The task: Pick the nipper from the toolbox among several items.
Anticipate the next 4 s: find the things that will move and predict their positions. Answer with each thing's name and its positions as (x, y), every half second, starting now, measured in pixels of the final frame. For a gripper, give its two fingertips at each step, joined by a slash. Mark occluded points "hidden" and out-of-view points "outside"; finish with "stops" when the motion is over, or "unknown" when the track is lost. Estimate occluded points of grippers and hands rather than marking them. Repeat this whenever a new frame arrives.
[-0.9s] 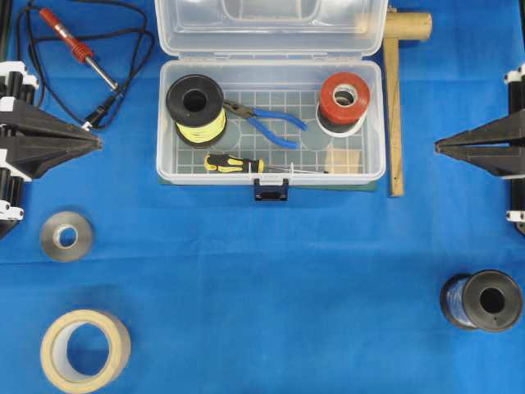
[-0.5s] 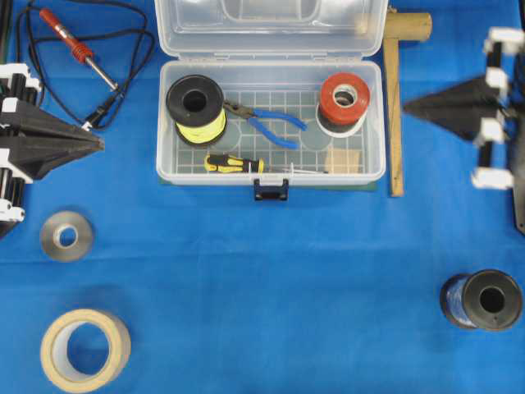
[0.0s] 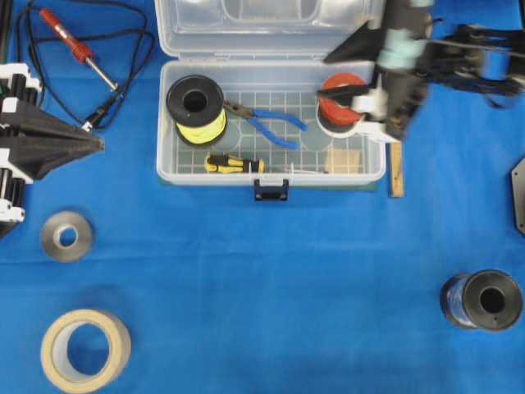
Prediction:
blue-handled nipper: (265, 122) (265, 122) (265, 122) (263, 112) (259, 76) (255, 152) (251, 232) (252, 264) (254, 262)
robot's right gripper: (316, 97)/(328, 55) (272, 120)/(283, 83) (269, 123)/(278, 96) (271, 109)/(274, 98) (277, 71)/(281, 58) (271, 200)/(271, 184) (263, 267)/(264, 254) (275, 265)/(277, 252) (281, 259)/(283, 205)

